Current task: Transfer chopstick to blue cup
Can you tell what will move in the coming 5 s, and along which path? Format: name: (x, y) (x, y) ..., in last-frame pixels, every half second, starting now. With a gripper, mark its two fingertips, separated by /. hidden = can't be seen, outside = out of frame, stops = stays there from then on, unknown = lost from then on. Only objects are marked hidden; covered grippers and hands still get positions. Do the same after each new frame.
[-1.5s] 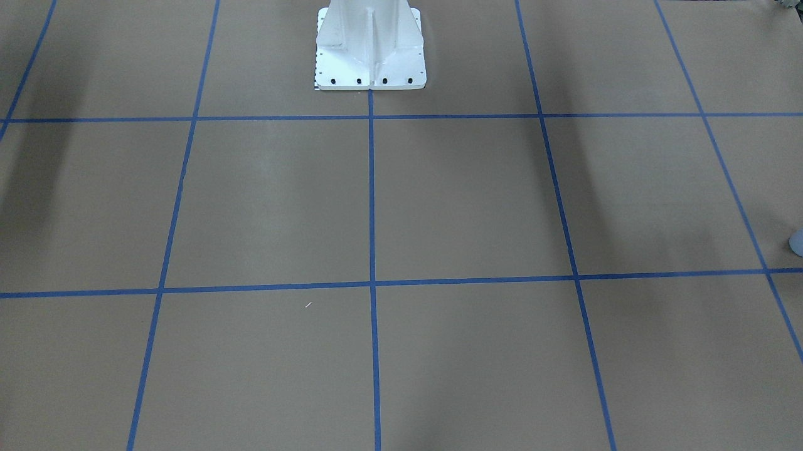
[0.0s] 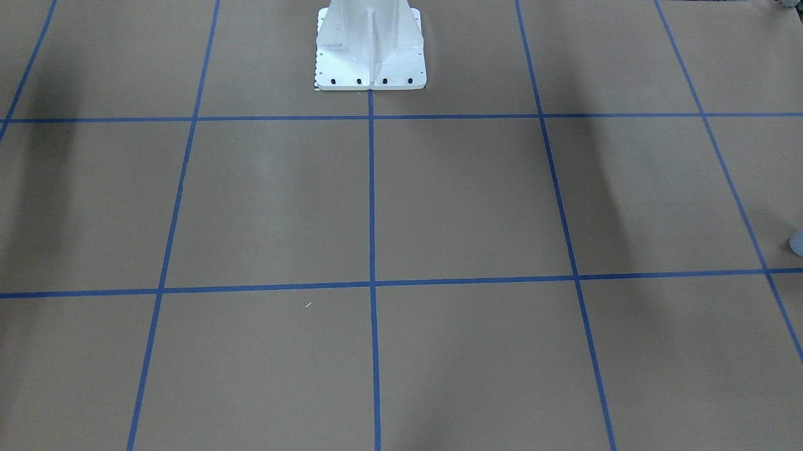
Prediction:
light blue cup: (801, 241) (801, 241) (801, 241) (801, 241) (801, 241) (801, 241) (778, 234) (754, 227) (663, 223) (509, 221) (453, 208)
right gripper: outside outside outside outside outside outside outside outside (689, 223)/(696, 229) (530, 221)/(536, 224) (473, 207)/(480, 210)

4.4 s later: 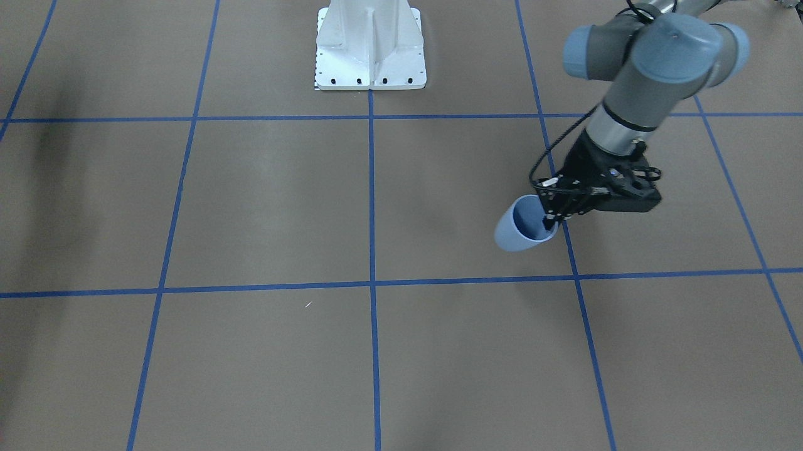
light blue cup: (524, 224) (469, 211) (413, 198) (368, 188) stops
right gripper: (546, 224)/(552, 228) (489, 211)/(495, 214) (432, 198)/(439, 200) (385, 184)/(396, 186) (384, 172)/(413, 176) (383, 160)/(430, 166) (383, 153)/(440, 159) outside outside outside outside

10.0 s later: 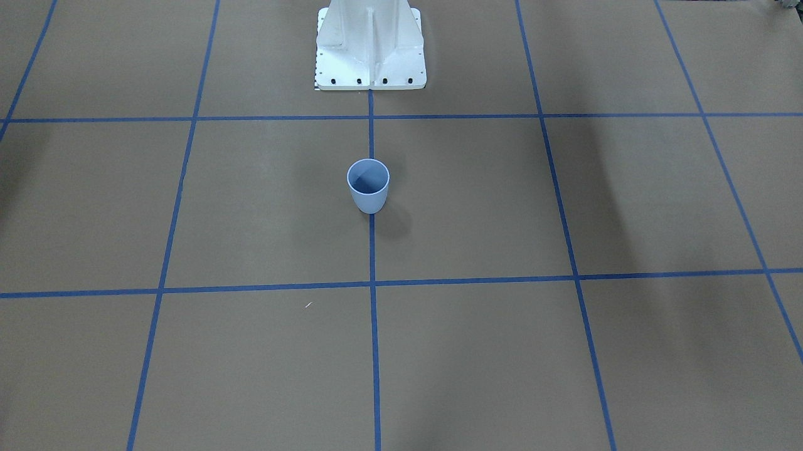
pink chopstick: hidden hidden (23, 157) (100, 160) (202, 165) (257, 154) (313, 142) (356, 138) (360, 156) (364, 173) (367, 182)
left gripper: outside outside outside outside (187, 177)/(197, 172) (247, 168)/(257, 164) (308, 159)/(318, 155) (354, 155)/(365, 153) (357, 168)/(368, 166) (359, 182)/(371, 180) (331, 194)/(358, 190)

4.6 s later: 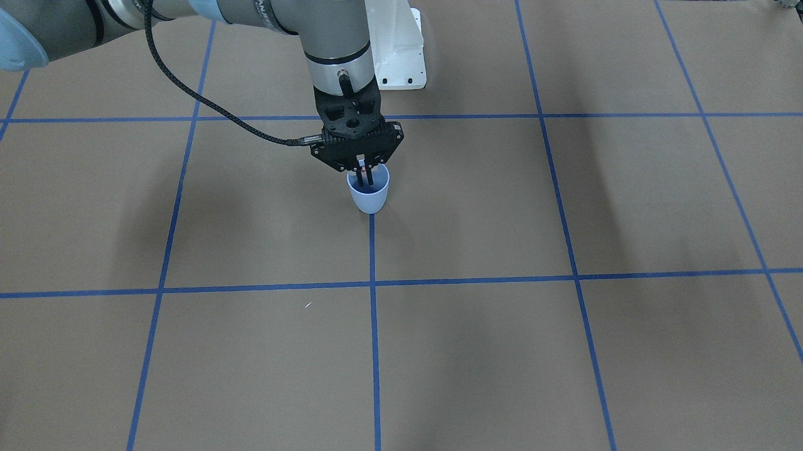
pink chopstick: (365, 178) (368, 184) (370, 190) stops
left gripper: (360, 185)/(371, 184) (319, 197)/(353, 193) (278, 208)/(335, 201) (256, 214)/(325, 205) outside outside outside outside outside outside outside

